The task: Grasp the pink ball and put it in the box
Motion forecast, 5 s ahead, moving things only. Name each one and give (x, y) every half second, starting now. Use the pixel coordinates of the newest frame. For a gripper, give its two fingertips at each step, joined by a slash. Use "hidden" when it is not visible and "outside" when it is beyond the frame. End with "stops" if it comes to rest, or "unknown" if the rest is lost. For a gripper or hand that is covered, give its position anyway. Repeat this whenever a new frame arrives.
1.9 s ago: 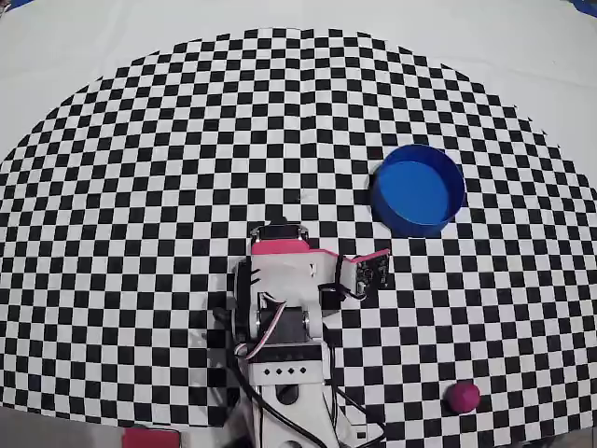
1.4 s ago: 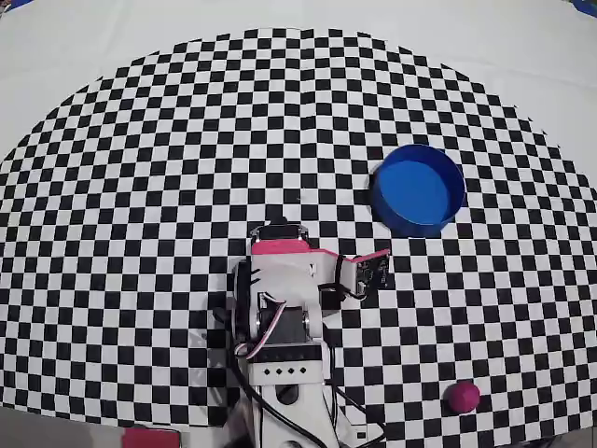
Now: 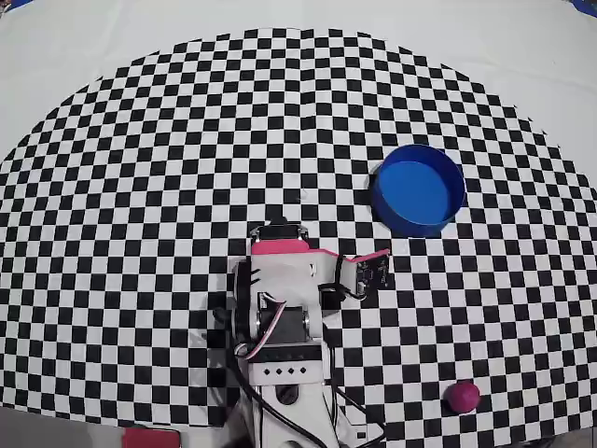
gripper: (285, 199)/(285, 199) (285, 199)/(285, 199) (285, 199)/(285, 199) (285, 199)/(285, 199) (285, 199)/(285, 199) (285, 191)/(285, 191) (284, 143)/(277, 121) (289, 142)/(251, 128) (290, 131)/(246, 132) (290, 123)/(245, 128) (290, 114)/(244, 118)

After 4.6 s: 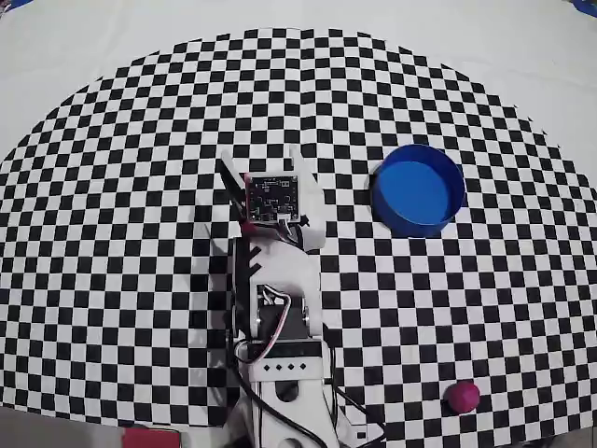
gripper: (290, 119)/(244, 124) (294, 114)/(248, 118) (338, 116)/(291, 114) (386, 126)/(341, 116) (438, 147)/(395, 128) (490, 180)/(452, 152) (523, 213)/(490, 179) (549, 245)/(521, 207) (563, 271)/(539, 230) (577, 309)/(560, 265) (584, 344)/(574, 298)

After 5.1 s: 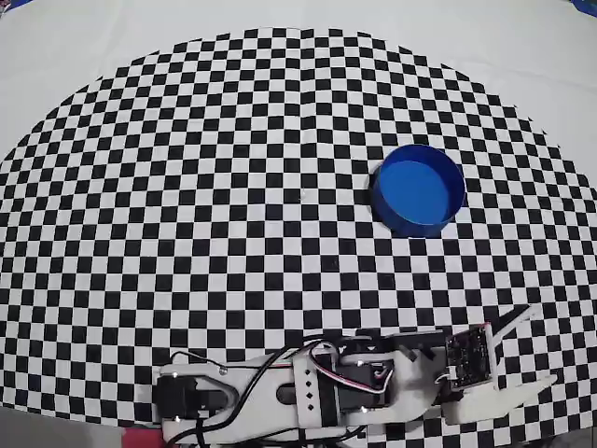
gripper: (585, 350)/(576, 304) (586, 362)/(579, 315) (585, 364)/(579, 318) (585, 369)/(580, 323) (584, 375)/(580, 329) (572, 384)/(568, 342) (561, 389)/(557, 348) (553, 398)/(551, 358) (541, 402)/(539, 363) (533, 404)/(530, 366) (524, 406)/(522, 368)

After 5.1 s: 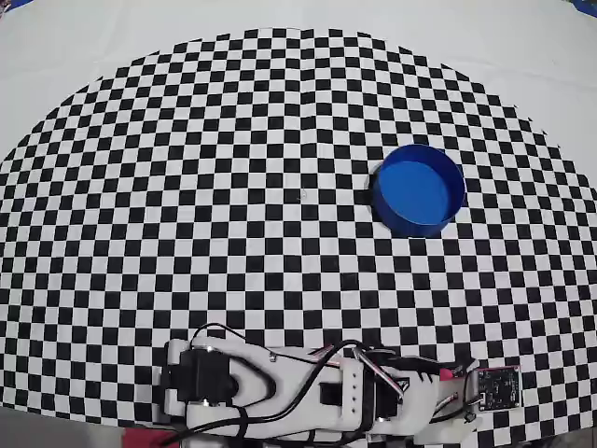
gripper: (523, 406)/(520, 369) (520, 407)/(517, 370) (519, 407)/(517, 370) (515, 408)/(512, 372) (516, 408)/(513, 372) (515, 408)/(513, 372) stops

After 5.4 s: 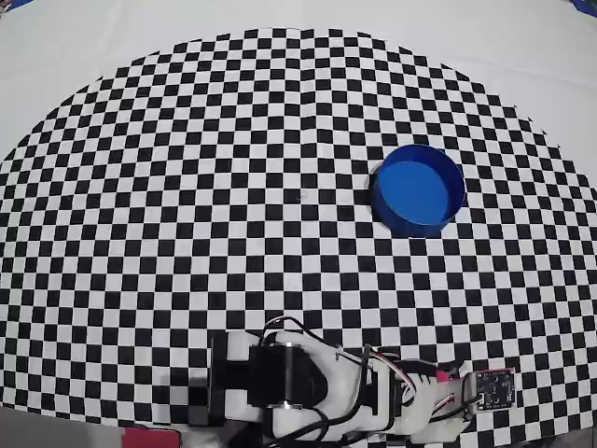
pink ball: hidden hidden hidden hidden hidden (491, 401) (508, 399) (529, 396) (544, 378) (542, 362) (539, 344)
gripper: (513, 407)/(509, 372) (516, 407)/(513, 371) (516, 407)/(513, 372) (516, 407)/(515, 391) (524, 405)/(523, 389) (543, 401)/(542, 384) (561, 398)/(560, 381) (580, 393)/(580, 374) (595, 370)/(593, 352) (594, 348)/(591, 329) (592, 331)/(587, 312)

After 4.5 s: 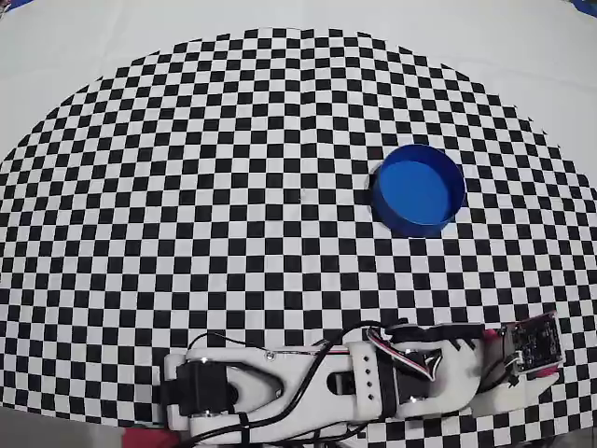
pink ball: (542, 362) (539, 344) (527, 303) (500, 255) (471, 222) (451, 204) hidden hidden hidden hidden hidden
gripper: (594, 348)/(591, 329) (592, 331)/(587, 312) (580, 282)/(570, 264) (548, 225)/(535, 209) (513, 185)/(497, 172) (485, 163)/(468, 152) (458, 149)/(439, 140) (456, 148)/(437, 139) (453, 153)/(435, 144) (458, 158)/(441, 149) (462, 155)/(445, 146)

